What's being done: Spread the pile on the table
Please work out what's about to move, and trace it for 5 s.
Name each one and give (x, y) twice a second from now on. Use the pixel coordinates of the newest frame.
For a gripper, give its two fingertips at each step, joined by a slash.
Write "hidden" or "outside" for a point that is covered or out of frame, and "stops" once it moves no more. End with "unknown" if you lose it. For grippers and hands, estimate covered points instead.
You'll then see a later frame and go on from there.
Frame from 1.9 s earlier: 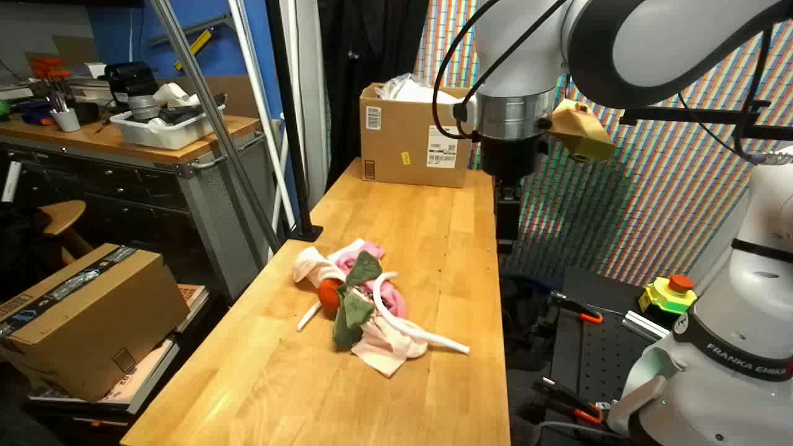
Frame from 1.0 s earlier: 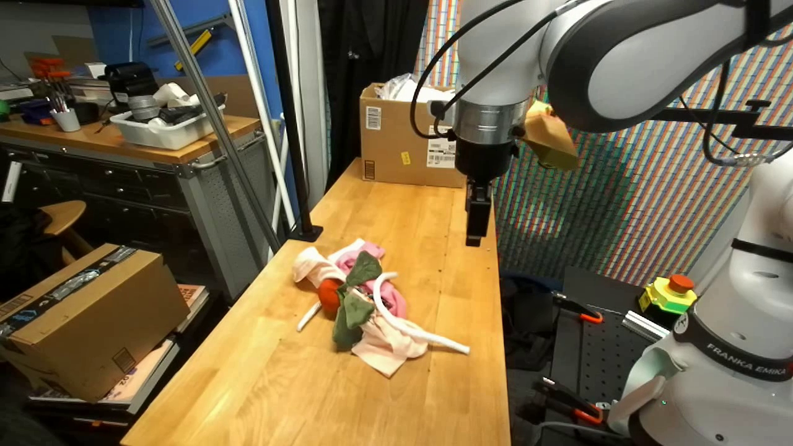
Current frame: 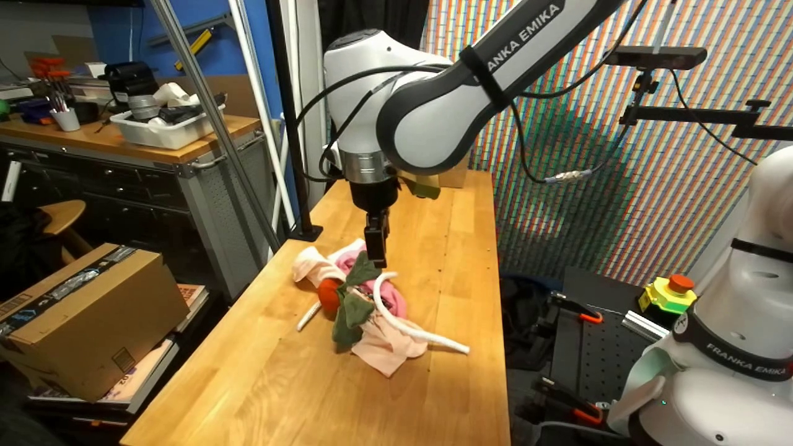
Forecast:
red plush radish with green leaves: (347, 300) (347, 300) (347, 300) (347, 300) (347, 300) (348, 302) (349, 305) (349, 306) (349, 305) (350, 302) (351, 282)
gripper: (383, 232)/(381, 264) (361, 239)/(358, 270) (361, 242)/(357, 271) (359, 238)/(353, 267) (360, 243)/(349, 271) (369, 250)/(352, 277) (375, 256)/(356, 283) (373, 262)/(355, 286) (365, 272)/(357, 282) (363, 269)/(360, 272) (364, 244)/(361, 247)

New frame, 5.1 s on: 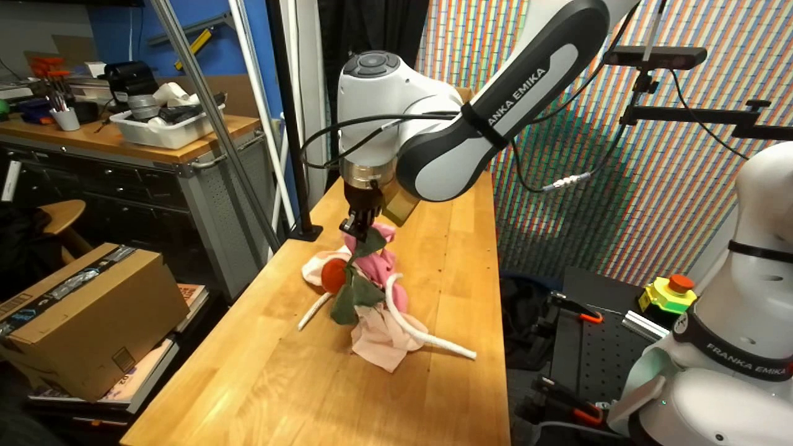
pink cloth: (374, 263) (371, 216) (375, 187) (367, 185) (374, 168) (379, 174) (378, 201) (394, 186) (414, 164) (428, 147) (444, 149)
red plush radish with green leaves: (352, 276) (359, 233) (368, 201) (351, 201) (374, 177) (388, 169) (385, 177) (398, 169) (413, 152) (425, 136) (439, 138)
peach printed shirt: (367, 311) (356, 270) (354, 251) (346, 260) (369, 237) (383, 241) (382, 273) stops
gripper: (364, 234)/(361, 238) (367, 188)/(363, 192) (372, 150)/(368, 153) (358, 132)/(354, 136) (378, 130)/(374, 133) (393, 113)/(389, 117) (393, 127)/(389, 131) (407, 125)/(403, 128) (423, 110)/(420, 112) (438, 96)/(434, 98) (450, 99)/(446, 100)

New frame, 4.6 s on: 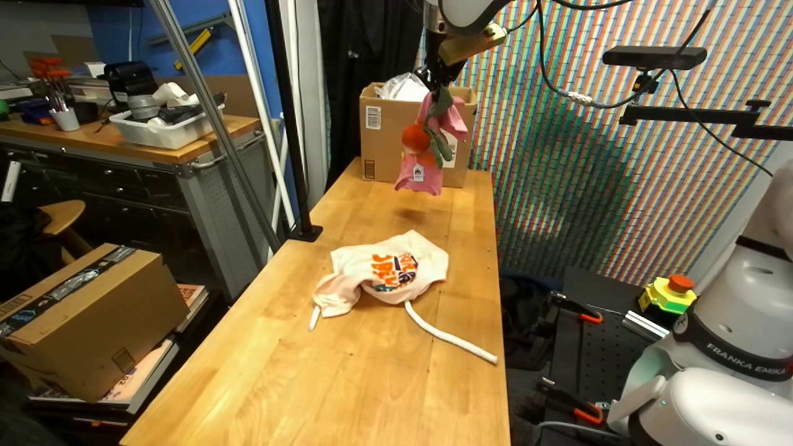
pink cloth: (431, 144) (447, 150) (463, 156) (470, 167) (458, 190) (456, 193) (454, 197) (454, 200) stops
red plush radish with green leaves: (428, 133) (442, 140) (456, 147) (461, 162) (446, 193) (439, 200) (431, 207) (426, 212) stops
gripper: (440, 97)/(436, 98) (453, 99)/(449, 101) (473, 108)/(469, 109) (479, 125)/(475, 127) (455, 160)/(451, 162) (425, 183)/(421, 184) (417, 185)/(414, 186) (438, 184)/(435, 185) (454, 181)/(439, 188) (446, 168)/(423, 182) (427, 176)/(404, 192)

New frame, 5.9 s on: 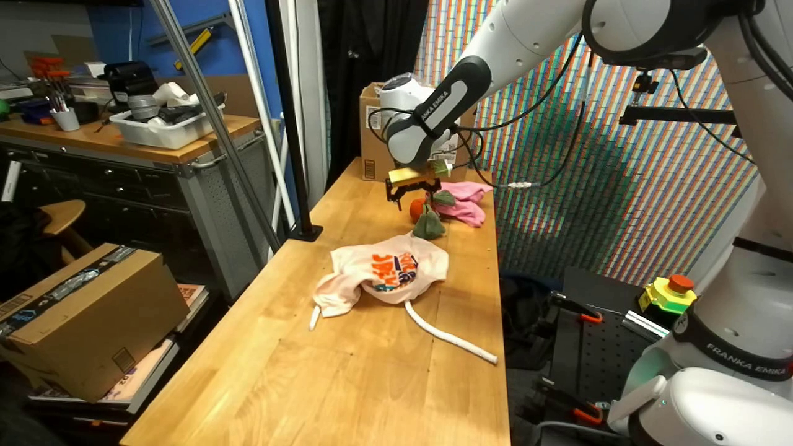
red plush radish with green leaves: (429, 214) (429, 214) (429, 214) (429, 214) (429, 214) (428, 214) (428, 215) (428, 215) (424, 213) (407, 208) (393, 201)
gripper: (431, 201)/(402, 208) (435, 211)/(406, 213) (444, 215)/(416, 214) (442, 217)/(414, 214) (440, 216)/(412, 214) (436, 210)/(409, 208) (435, 209)/(410, 207) (436, 214)/(415, 212) (427, 213)/(419, 212) (408, 208)/(403, 207) (395, 201)/(390, 199)

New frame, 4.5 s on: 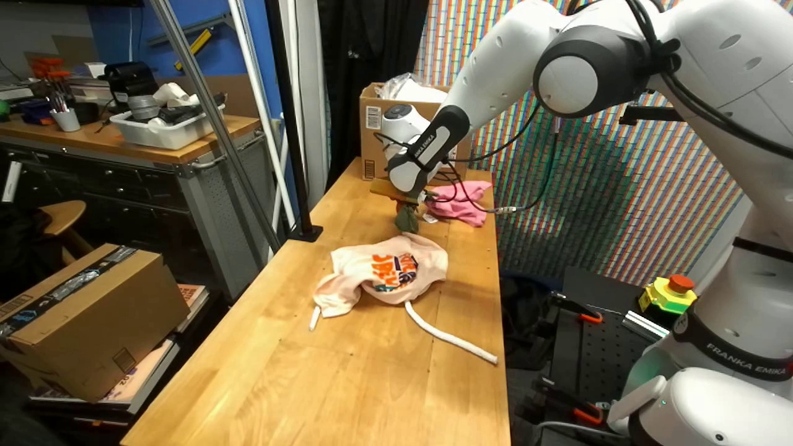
red plush radish with green leaves: (408, 208) (394, 201) (376, 194) (364, 191) (360, 191) (363, 195) (365, 200) (366, 206) stops
gripper: (410, 209)/(405, 207) (396, 201)/(390, 200) (380, 191)/(375, 190) (361, 189)/(356, 188) (366, 188)/(360, 187) (366, 188)/(360, 187) (373, 190)/(352, 189) (373, 185)/(346, 187) (365, 190)/(336, 196) (374, 213)/(344, 222) (395, 244)/(366, 258)

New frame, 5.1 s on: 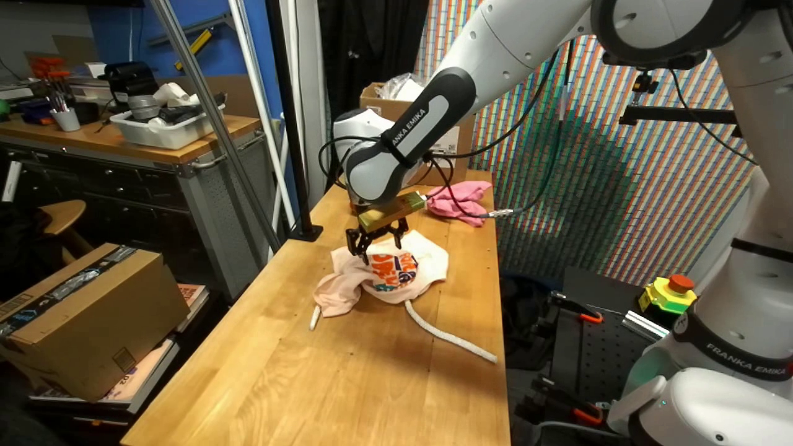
peach printed shirt: (382, 271) (382, 271) (382, 271) (382, 271) (382, 271) (382, 272) (382, 273) (382, 273) (384, 267) (386, 249) (380, 230)
gripper: (397, 247)/(368, 261) (400, 241)/(372, 258) (387, 238)/(363, 259) (380, 264)/(366, 289) (385, 259)/(377, 287) (382, 259)/(371, 288) (380, 267)/(371, 289) (374, 271)/(371, 276) (368, 258)/(368, 258) (364, 206)/(363, 207) (362, 159)/(362, 159)

